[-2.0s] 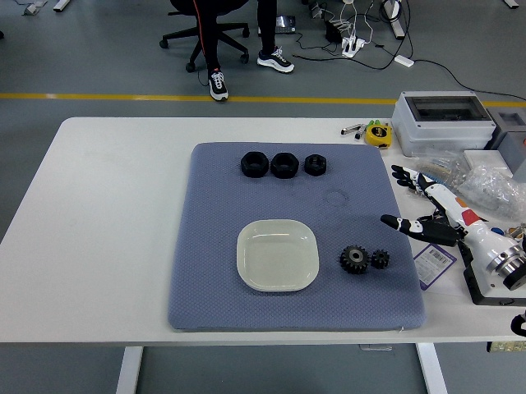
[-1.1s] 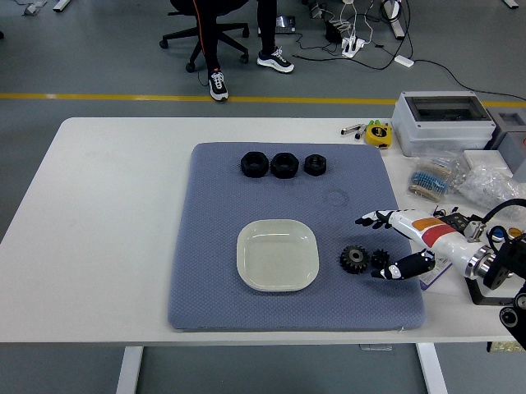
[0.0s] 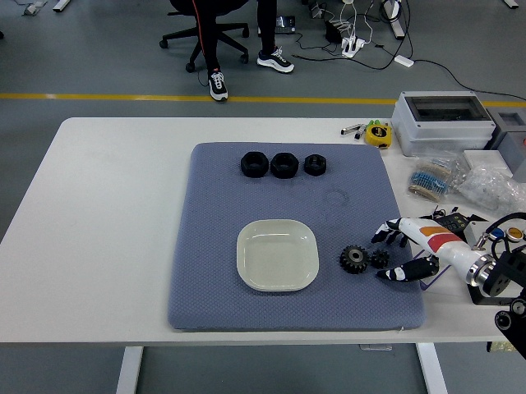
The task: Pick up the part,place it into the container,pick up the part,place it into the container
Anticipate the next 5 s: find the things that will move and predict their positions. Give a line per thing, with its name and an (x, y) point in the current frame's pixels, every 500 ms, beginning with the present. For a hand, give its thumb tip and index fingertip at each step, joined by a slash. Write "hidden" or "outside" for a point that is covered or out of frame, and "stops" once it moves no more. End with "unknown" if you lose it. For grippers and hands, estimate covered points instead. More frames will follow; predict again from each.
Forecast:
small black gear: (380, 259) (380, 262) (382, 260) (381, 260) (379, 260) (376, 261) (376, 255) (367, 240) hidden (392, 222) hidden
white and black robot hand: (376, 274)/(372, 240) (376, 272)/(375, 252) (376, 273)/(375, 253) (376, 270)/(376, 252) (374, 271)/(373, 253) (372, 270)/(372, 252) (369, 261)/(372, 246) (355, 242)/(362, 229) (337, 233)/(347, 223) (366, 252)/(363, 225) (357, 275)/(344, 222)

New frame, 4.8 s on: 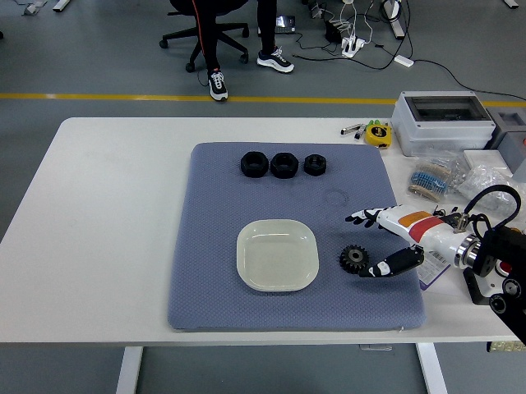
large black gear: (354, 259) (354, 259) (354, 260) (353, 261) (343, 245) (279, 248) (280, 262) (281, 273) stops
white and black robot hand: (359, 273)/(345, 219) (354, 277)/(341, 227) (350, 277)/(341, 239) (348, 273)/(344, 247) (335, 258)/(334, 231) (272, 262)/(269, 235) (273, 255)/(263, 203) (274, 249)/(261, 180) (289, 243)/(278, 189) (340, 240)/(334, 194) (362, 246)/(360, 208)
human hand with bracelet: outside outside outside outside (22, 78)/(25, 87) (175, 47)/(182, 57) (297, 138)/(296, 148) (389, 205)/(383, 215) (319, 162)/(319, 171) (128, 66)/(127, 73) (52, 37)/(48, 44)

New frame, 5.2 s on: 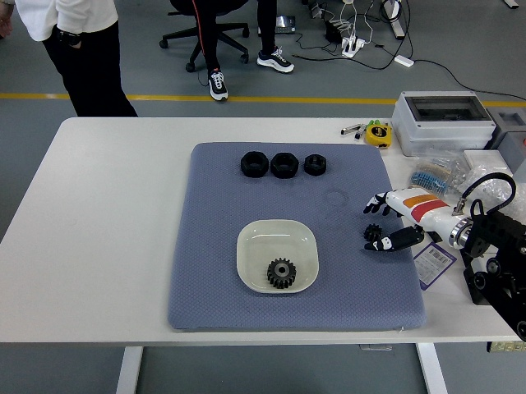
small black gear: (372, 233) (372, 233) (372, 233) (373, 234) (374, 231) (374, 231) (376, 235) (375, 227) (365, 218) (304, 229) (257, 246)
white and black robot hand: (365, 247)/(364, 212) (363, 246)/(367, 219) (369, 246)/(373, 221) (368, 246)/(373, 224) (370, 242)/(376, 222) (370, 242)/(378, 222) (368, 245)/(380, 225) (364, 236)/(381, 218) (354, 227)/(371, 209) (295, 240)/(309, 219) (284, 260)/(277, 226)

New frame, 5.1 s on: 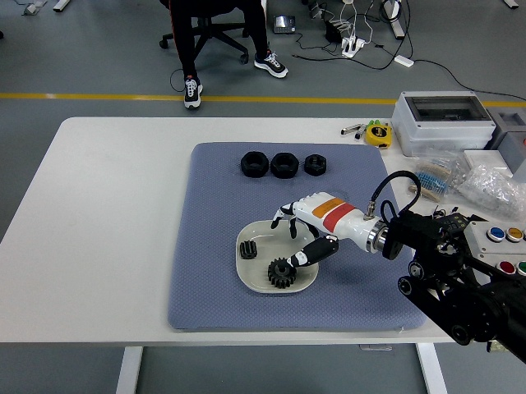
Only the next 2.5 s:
white and black robot hand: (284, 264)/(272, 227) (304, 230)/(301, 189) (376, 175)/(373, 145) (440, 167)/(402, 142) (467, 146)/(427, 140) (481, 141)/(442, 138)

